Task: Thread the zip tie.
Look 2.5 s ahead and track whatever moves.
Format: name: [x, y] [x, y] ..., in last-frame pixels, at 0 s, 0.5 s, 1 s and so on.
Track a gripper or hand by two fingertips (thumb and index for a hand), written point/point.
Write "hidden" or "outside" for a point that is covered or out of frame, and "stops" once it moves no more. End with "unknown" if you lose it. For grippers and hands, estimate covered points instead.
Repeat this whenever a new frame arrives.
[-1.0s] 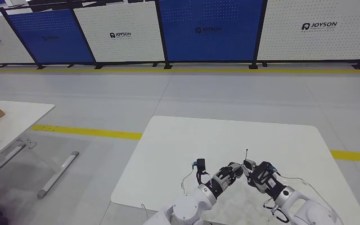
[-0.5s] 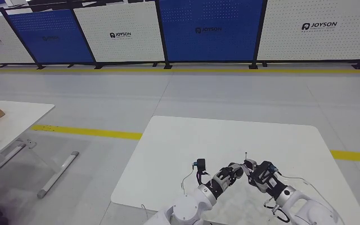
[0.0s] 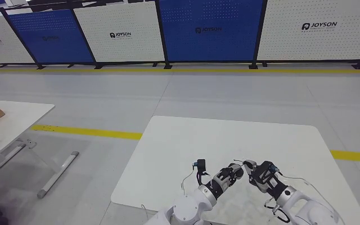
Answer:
robot's left gripper: [240, 163]/[240, 163] [242, 162]/[242, 162] [241, 161]/[241, 160] [239, 156]/[239, 155] [238, 158]/[238, 157] [229, 157]/[229, 157]
robot's right gripper: [243, 162]/[243, 162] [242, 163]/[242, 163] [241, 164]/[241, 164] [242, 165]/[242, 165] [241, 165]/[248, 159] [266, 166]/[296, 153]

